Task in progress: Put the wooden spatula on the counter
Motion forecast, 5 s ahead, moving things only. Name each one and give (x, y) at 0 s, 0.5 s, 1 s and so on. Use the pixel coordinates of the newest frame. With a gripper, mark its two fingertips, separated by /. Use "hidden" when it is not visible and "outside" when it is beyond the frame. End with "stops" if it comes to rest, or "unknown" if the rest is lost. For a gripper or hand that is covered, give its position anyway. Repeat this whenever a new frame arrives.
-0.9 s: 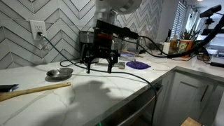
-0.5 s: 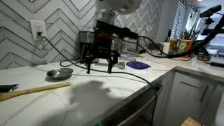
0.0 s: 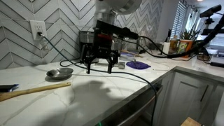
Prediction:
gripper: (109, 73)/(90, 74) (109, 73)/(90, 74) (111, 71)/(93, 72) (130, 62)/(115, 62) (144, 52)/(132, 54) (145, 49)/(135, 51) (144, 49)/(134, 51) (147, 50)/(138, 51) (150, 52)/(142, 53) (151, 52)/(143, 53) (147, 53)/(140, 55)

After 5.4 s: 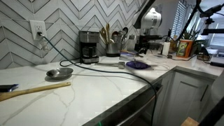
wooden spatula: (131, 53) (131, 53) (131, 53) (130, 51) (123, 48) (116, 45) (111, 48) (106, 51) (102, 60) (101, 66) (101, 69)
gripper: (144, 54)/(137, 56) (142, 56)/(137, 57) (140, 57)/(138, 58) (140, 55)/(137, 56) (136, 49)/(134, 50) (129, 50)/(128, 50) (126, 53)/(126, 54) (126, 54)/(125, 55) (122, 62)/(122, 63) (121, 67)/(121, 68) (119, 63)/(119, 66)

